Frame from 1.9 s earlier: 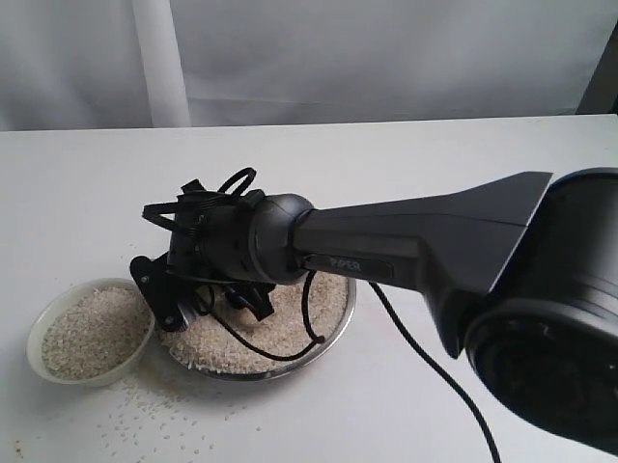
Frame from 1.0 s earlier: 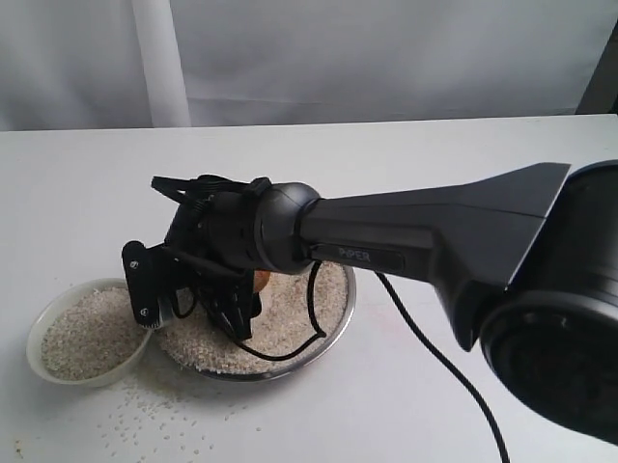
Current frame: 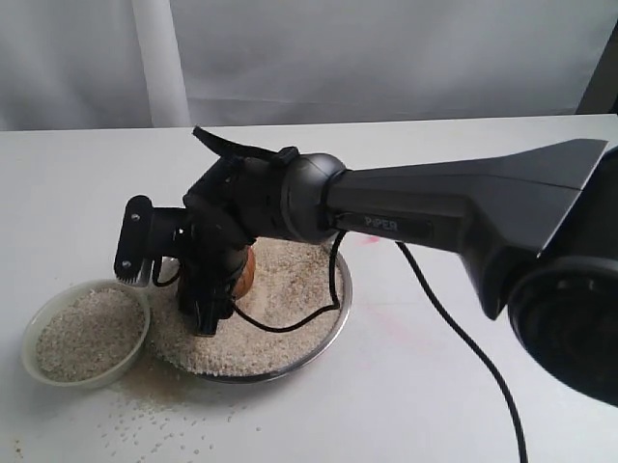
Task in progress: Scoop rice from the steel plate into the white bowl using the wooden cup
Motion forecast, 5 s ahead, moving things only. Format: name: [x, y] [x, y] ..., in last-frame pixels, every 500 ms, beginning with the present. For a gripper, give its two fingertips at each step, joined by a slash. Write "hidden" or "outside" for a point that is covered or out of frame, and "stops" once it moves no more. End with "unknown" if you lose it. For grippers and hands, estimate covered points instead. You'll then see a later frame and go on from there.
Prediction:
wooden cup: [222, 272] hidden hidden hidden hidden [93, 243] [97, 237] [97, 235] [93, 232] [90, 229] hidden
robot's right gripper: [203, 306]/[211, 245] [210, 264]/[242, 205] [204, 267]/[229, 202] [108, 228]/[111, 149] [103, 281]/[74, 214] [110, 274]/[63, 217] [115, 266]/[63, 214] [117, 261]/[60, 213] [109, 260]/[45, 218] [111, 250]/[41, 214] [98, 250]/[22, 221]

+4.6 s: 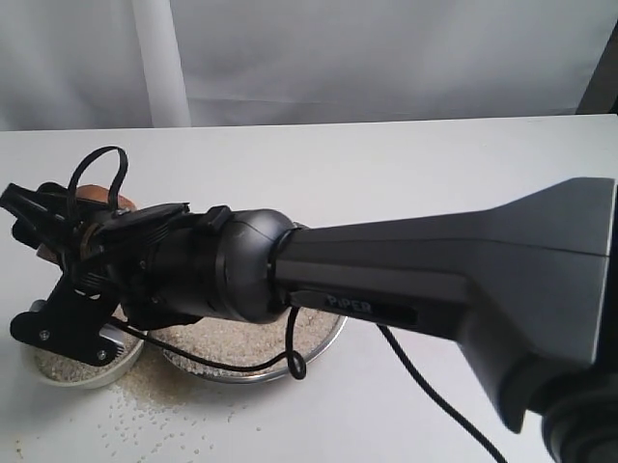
wooden cup: [90, 229] hidden hidden hidden hidden hidden hidden hidden hidden hidden [230, 282]
robot's right gripper: [108, 249]/[37, 216] [100, 246]/[23, 220] [197, 172]/[178, 101] [298, 223]/[267, 167] [295, 255]/[259, 208] [278, 262]/[243, 217] [248, 280]/[217, 230] [229, 297]/[199, 244] [221, 311]/[200, 253] [213, 315]/[204, 254] [207, 313]/[213, 252]

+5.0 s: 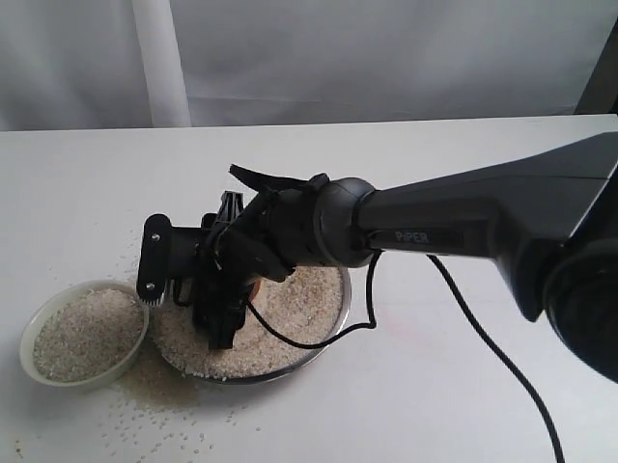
wooden cup: [230, 282] [228, 276] hidden hidden hidden hidden [104, 246] [101, 239] [97, 238] hidden hidden
robot's right gripper: [207, 313]/[213, 252] [194, 311]/[214, 252] [197, 293]/[224, 235] [201, 285]/[223, 221] [141, 255]/[137, 181] [114, 279]/[75, 218] [116, 271]/[62, 221] [115, 261]/[56, 215] [119, 261]/[50, 224] [108, 257]/[34, 225] [79, 265]/[51, 186]

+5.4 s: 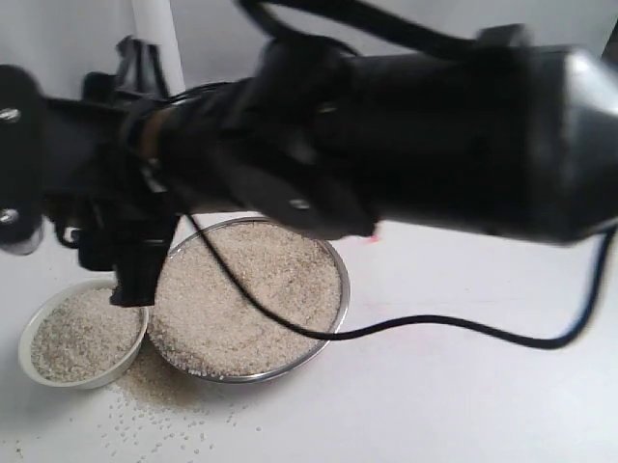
wooden cup: hidden hidden [463, 190] [479, 231] [484, 254] [482, 266] [480, 276] stops
robot's right gripper: [87, 221]/[97, 122] [366, 170]/[427, 112] [410, 191]/[471, 169] [432, 225]/[491, 219] [440, 252]/[499, 249] [441, 265]/[499, 262] [438, 267]/[496, 261] [428, 269]/[502, 259] [432, 270]/[508, 256] [429, 227]/[510, 211] [502, 166]/[519, 163]

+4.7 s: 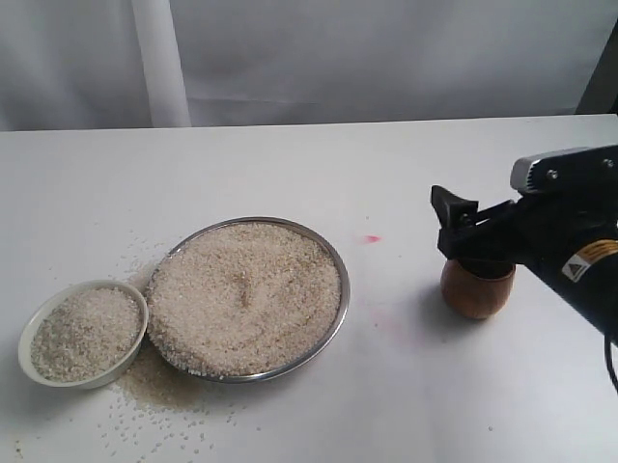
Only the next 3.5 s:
robot's right gripper: [438, 195]/[516, 179] [532, 157]/[532, 157] [533, 166]/[533, 166] outside outside outside stops

